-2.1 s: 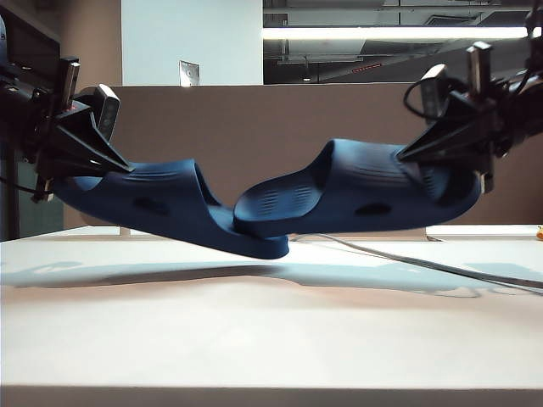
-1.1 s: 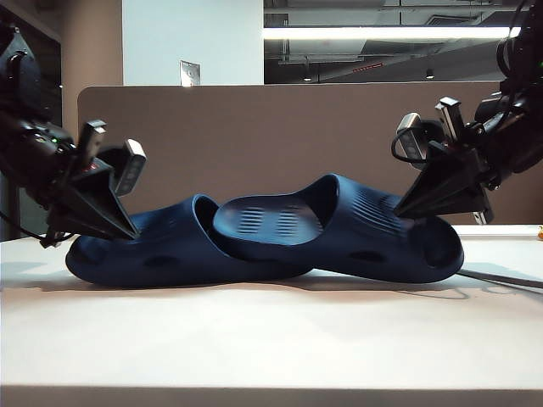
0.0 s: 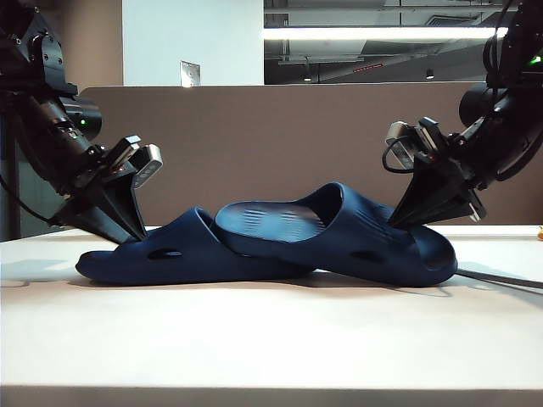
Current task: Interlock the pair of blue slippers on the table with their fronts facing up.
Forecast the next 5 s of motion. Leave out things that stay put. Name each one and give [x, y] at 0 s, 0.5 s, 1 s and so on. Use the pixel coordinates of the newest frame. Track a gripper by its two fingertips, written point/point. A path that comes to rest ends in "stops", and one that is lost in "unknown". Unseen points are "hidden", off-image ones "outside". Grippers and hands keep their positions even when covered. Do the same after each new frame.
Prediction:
blue slipper: [339, 237] [338, 238] [331, 244] stops
robot's left gripper: [146, 250]/[153, 244] [122, 259]/[151, 237] [112, 233]/[141, 210] [115, 184]/[142, 159] [120, 59]/[144, 30] [115, 31]/[137, 3] [140, 6]/outside outside outside outside outside
robot's right gripper: [389, 231]/[391, 232] [388, 232]/[390, 235] [384, 231]/[396, 244] [386, 209]/[405, 232] [437, 20]/[457, 41] outside outside outside outside outside outside

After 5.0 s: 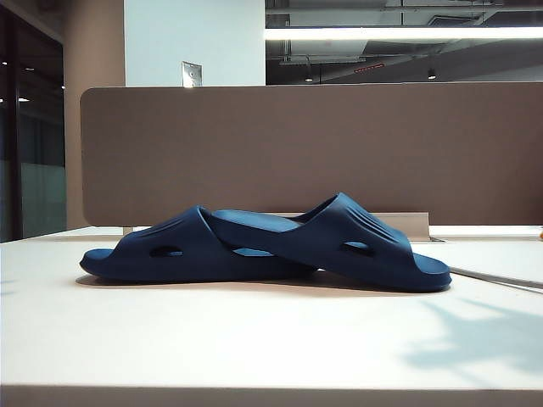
robot's left gripper: outside outside outside outside outside [130, 87]/[147, 44] [134, 159]/[150, 119] [127, 178]/[138, 135] [129, 227]/[141, 185] [125, 235]/[140, 197] [117, 236]/[132, 200]
robot's right gripper: outside outside outside [437, 26]/[456, 39] [403, 99]/[419, 115] [386, 162]/[405, 187] [385, 163]/[402, 192] [378, 189]/[397, 227] [396, 194]/[416, 230] [393, 224]/[412, 261] [391, 221]/[409, 258]

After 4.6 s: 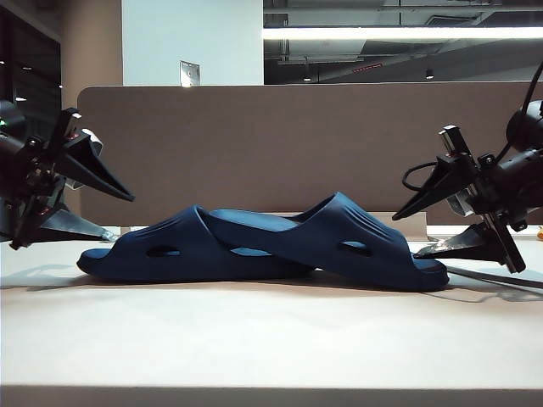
blue slipper: [193, 250] [193, 250] [189, 250] [186, 250] [182, 249] [174, 244] [177, 241] [174, 238] [186, 240] [199, 243] [207, 242]
blue slipper: [330, 244] [330, 244] [327, 245] [326, 242] [328, 235] [334, 226] [336, 227] [338, 225] [344, 231] [343, 228] [338, 226]
robot's left gripper: [121, 237]/[137, 199] [118, 235]/[133, 198] [119, 234]/[134, 198] [130, 258]/[144, 224] [134, 238]/[135, 236] [122, 223]/[123, 221] [133, 218]/[134, 216] [127, 209]/[128, 208] [143, 219]/[144, 217] [155, 234]/[156, 232] [165, 232]/[166, 231]
robot's right gripper: [392, 222]/[411, 259] [385, 217]/[402, 254] [368, 231]/[377, 253] [368, 232]/[371, 238] [367, 225]/[367, 227] [371, 205]/[371, 207] [373, 206]/[373, 208] [378, 195]/[379, 197] [389, 220]/[390, 222] [391, 218]/[392, 219] [380, 218]/[381, 219]

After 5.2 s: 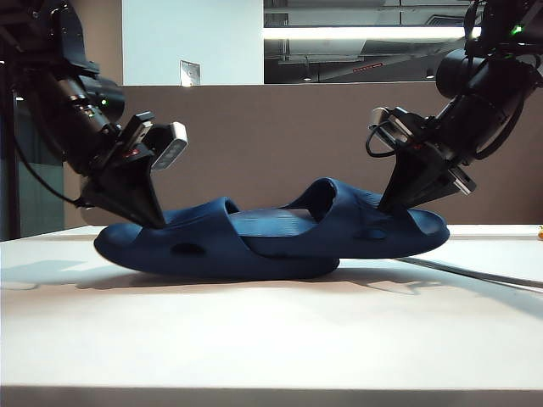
blue slipper: [213, 242] [228, 237] [230, 240] [233, 242] [230, 244] [212, 244] stops
blue slipper: [335, 225] [320, 221] [312, 224] [306, 226] [297, 226] [277, 225] [275, 226] [273, 224] stops
robot's left gripper: [175, 228]/[177, 227] [199, 213]/[200, 212] [207, 229]/[208, 228] [208, 228]/[211, 225] [205, 232]/[222, 215] [167, 234]/[192, 208] [161, 235]/[188, 208] [160, 236]/[187, 210] [158, 237]/[186, 212] [86, 220]/[125, 187] [73, 25]/outside
robot's right gripper: [376, 215]/[377, 216] [355, 214]/[356, 215] [337, 226]/[338, 226] [328, 223]/[329, 224] [323, 224]/[328, 227] [309, 217]/[316, 222] [315, 217]/[323, 222] [316, 208]/[341, 226] [345, 146]/[379, 174] [360, 141]/[395, 170] [370, 47]/[402, 80]

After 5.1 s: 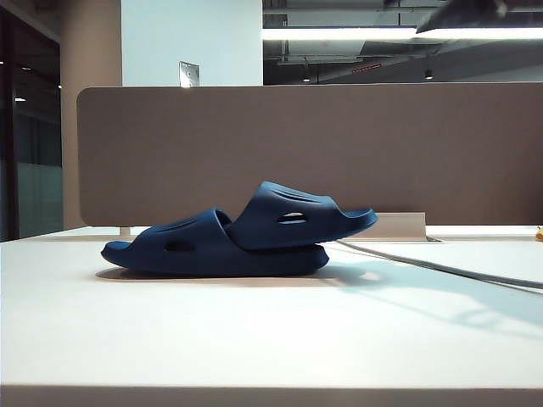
robot's right gripper: [380, 3]/[408, 34] outside outside outside outside outside outside outside outside outside outside

